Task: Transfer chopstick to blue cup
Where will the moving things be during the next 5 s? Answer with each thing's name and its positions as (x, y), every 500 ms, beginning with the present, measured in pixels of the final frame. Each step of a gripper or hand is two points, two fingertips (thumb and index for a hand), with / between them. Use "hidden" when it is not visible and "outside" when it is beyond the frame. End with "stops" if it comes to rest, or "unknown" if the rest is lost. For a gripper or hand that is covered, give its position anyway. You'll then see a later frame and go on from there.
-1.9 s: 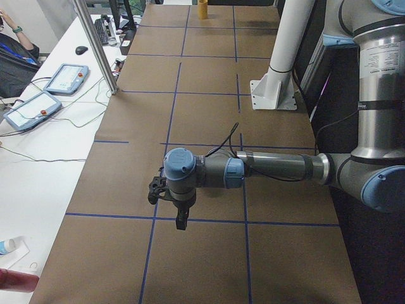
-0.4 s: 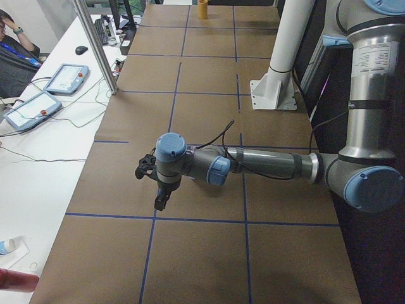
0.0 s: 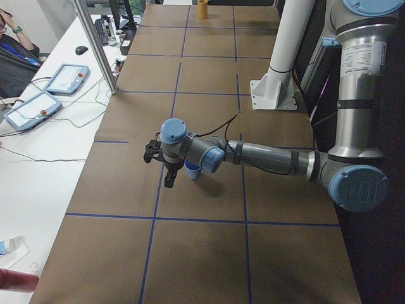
blue cup: (193, 169) (193, 169) (193, 169) (193, 169) (193, 157) (193, 128) (194, 99) (197, 92) (199, 86) stops
human hand: (2, 16)/(1, 11) (2, 17)/(0, 15) (2, 19)/(0, 20) (1, 22)/(0, 25) (0, 24)/(0, 28) outside outside outside outside outside outside
robot's left gripper: (171, 185)/(178, 166) (183, 177)/(186, 160) (192, 181)/(195, 165) (193, 181)/(195, 170) (191, 170)/(191, 170) (184, 139)/(184, 139) (195, 104)/(195, 103) (198, 88)/(198, 87) (200, 89)/(200, 89) (201, 91)/(201, 90) (201, 91)/(200, 84)

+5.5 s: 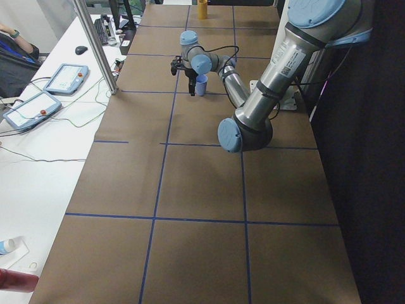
robot's left gripper: (193, 96)/(195, 84) (178, 130)/(184, 116) (172, 175)/(181, 158) (184, 207)/(192, 187) (183, 206)/(191, 186) (181, 204)/(190, 184) stops
robot's right gripper: (210, 9)/(209, 4) (209, 8)/(208, 4) (209, 8)/(208, 4) (209, 8)/(207, 3) (204, 4)/outside (196, 4)/outside (195, 4)/outside (194, 2)/(195, 1) outside outside outside

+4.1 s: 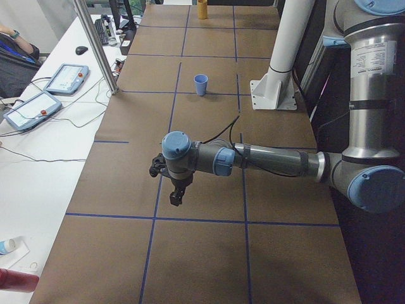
pink chopstick: hidden hidden hidden hidden hidden (189, 59) (192, 64) (196, 71) (198, 74) stops
robot's right gripper: outside outside outside (183, 13)/(184, 12) (182, 34)/(183, 33) (178, 46)/(179, 46) (182, 56)/(182, 55) (187, 63)/(187, 63) (188, 67)/(189, 66) (189, 69)/(189, 68) (184, 68)/(189, 62)

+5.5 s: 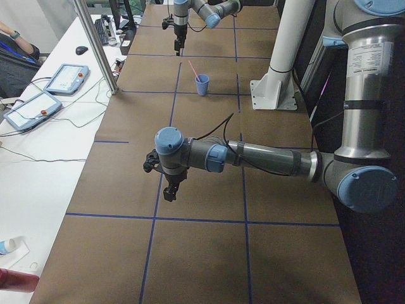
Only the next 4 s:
robot's left gripper: (174, 199)/(184, 180) (176, 207)/(184, 187) (177, 214)/(186, 194) (176, 230)/(186, 209) (180, 229)/(185, 206) (182, 226)/(186, 203) stops
robot's right gripper: (178, 57)/(182, 50) (175, 40)/(177, 34) (183, 20)/(181, 15) (195, 11)/(193, 6) (203, 11)/(202, 6) stops

